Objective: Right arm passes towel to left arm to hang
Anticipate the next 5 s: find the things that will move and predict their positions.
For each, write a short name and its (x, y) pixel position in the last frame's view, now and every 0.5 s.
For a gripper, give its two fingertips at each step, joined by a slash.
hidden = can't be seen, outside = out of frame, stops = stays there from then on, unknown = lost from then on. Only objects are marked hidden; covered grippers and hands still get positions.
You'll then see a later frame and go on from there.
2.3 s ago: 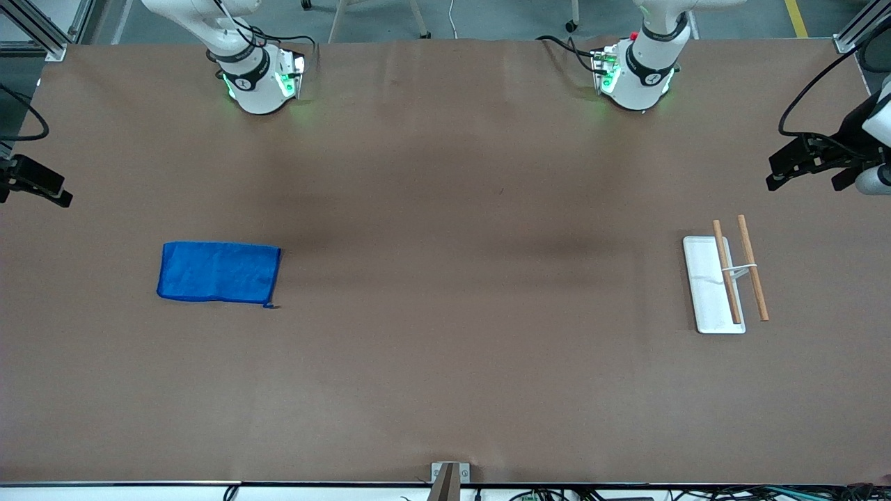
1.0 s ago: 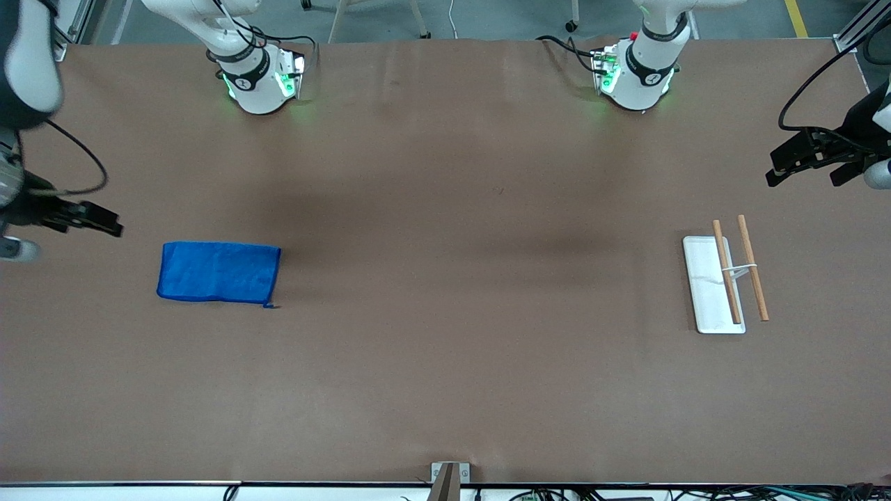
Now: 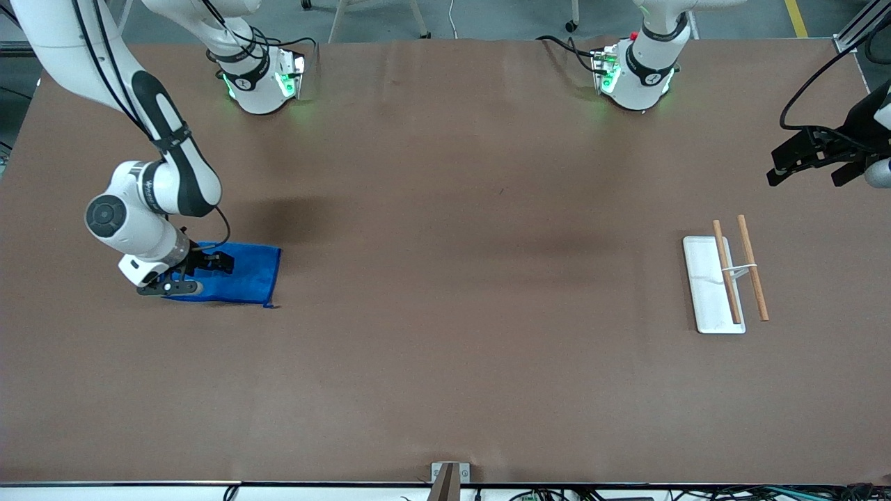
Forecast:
blue towel: (219, 271) (220, 272) (222, 273) (226, 274) (229, 275) (241, 274) (342, 250) (411, 222) (463, 192) (515, 162) (542, 145)
robot's left gripper: (772, 181)/(831, 181) (772, 181)/(831, 181) (771, 181)/(830, 181) (770, 182)/(829, 182) (770, 181)/(829, 183) (765, 175)/(826, 185) (712, 148)/(762, 170) (666, 125)/(696, 159) (616, 135)/(627, 164) (596, 154)/(592, 175) (591, 160)/(578, 176)
robot's right gripper: (191, 271)/(226, 269) (187, 273)/(221, 270) (198, 274)/(232, 270) (210, 275)/(226, 273) (208, 272)/(210, 272) (224, 270)/(226, 270) (336, 243)/(338, 243) (437, 219)/(439, 219) (514, 167)/(515, 166) (534, 148)/(535, 148) (541, 141)/(542, 140)

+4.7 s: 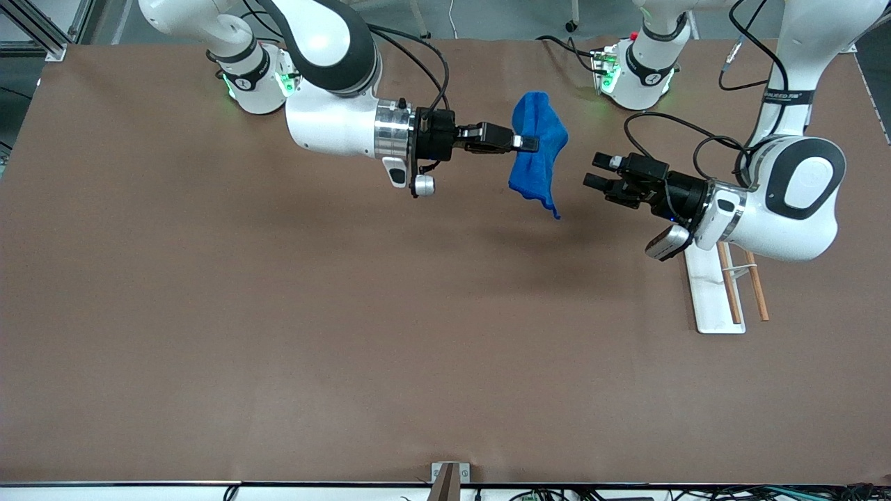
blue towel: (537, 149) (546, 142) (551, 137) (554, 134) (554, 135) (554, 135) (573, 150) (613, 181) (652, 212) (681, 240) (724, 253)
robot's left gripper: (594, 158)/(585, 177) (584, 160)/(572, 176) (560, 163)/(550, 177) (573, 156)/(561, 169) (572, 156)/(561, 168) (566, 159)/(561, 164) (566, 162)/(565, 163) (590, 168)/(590, 169) (649, 189)/(649, 189) (718, 218)/(719, 218) (775, 234)/(775, 234)
robot's right gripper: (537, 145)/(538, 145) (546, 137)/(546, 136) (554, 128)/(554, 128) (554, 130)/(554, 129) (554, 130)/(554, 130) (554, 130)/(554, 130) (554, 130)/(555, 129) (541, 150)/(545, 146) (464, 220)/(479, 208) (350, 287)/(375, 277) (229, 296)/(262, 286)

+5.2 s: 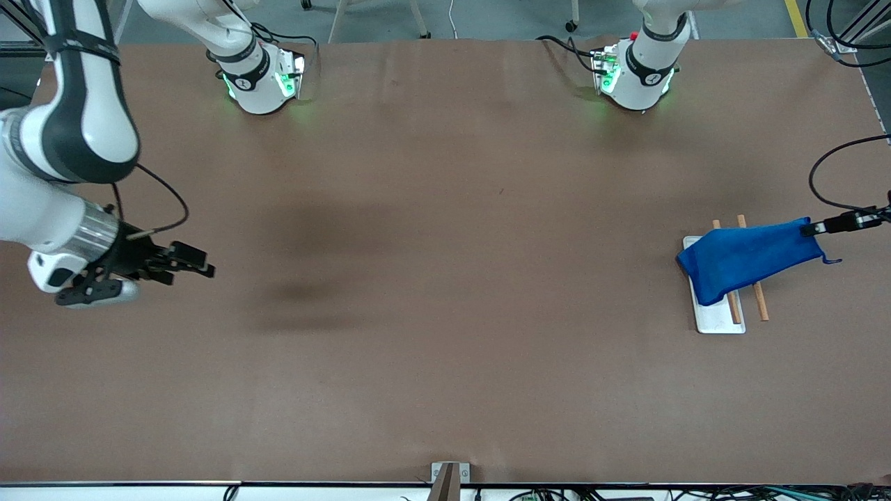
blue towel: (746, 256) (752, 253) (741, 255) (741, 256) (730, 257) (721, 259) stops
robot's left gripper: (801, 232)/(802, 232) (814, 230)/(814, 230) (799, 244)/(799, 244) (798, 257)/(799, 257) (796, 263)/(803, 260) (832, 267)/(857, 267) (844, 240)/(890, 252) (801, 198)/(859, 209) (786, 155)/(848, 166) (768, 164)/(831, 174) (760, 173)/(820, 177)
robot's right gripper: (174, 280)/(212, 273) (100, 255)/(146, 258) (17, 180)/(69, 190) outside/(41, 186) outside/(41, 190) outside/(39, 193) stops

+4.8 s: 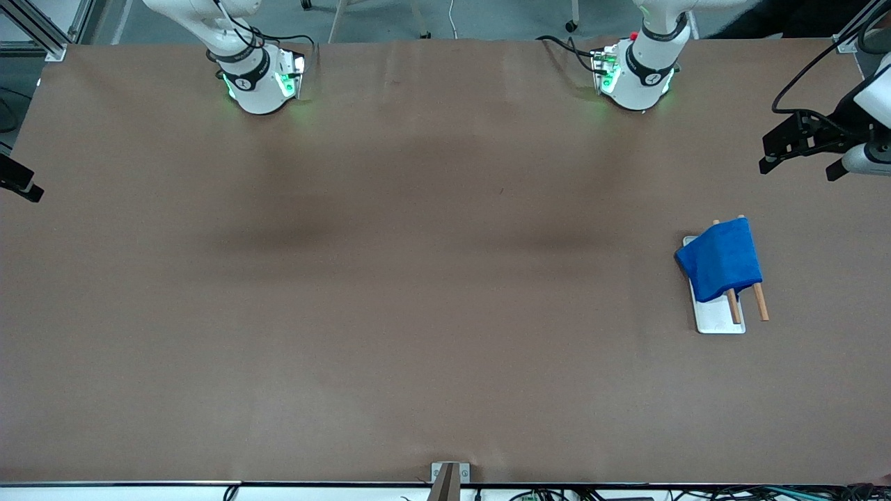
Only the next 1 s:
robot's left gripper: (764, 169)/(825, 176) (745, 174)/(805, 178) (742, 176)/(801, 180)

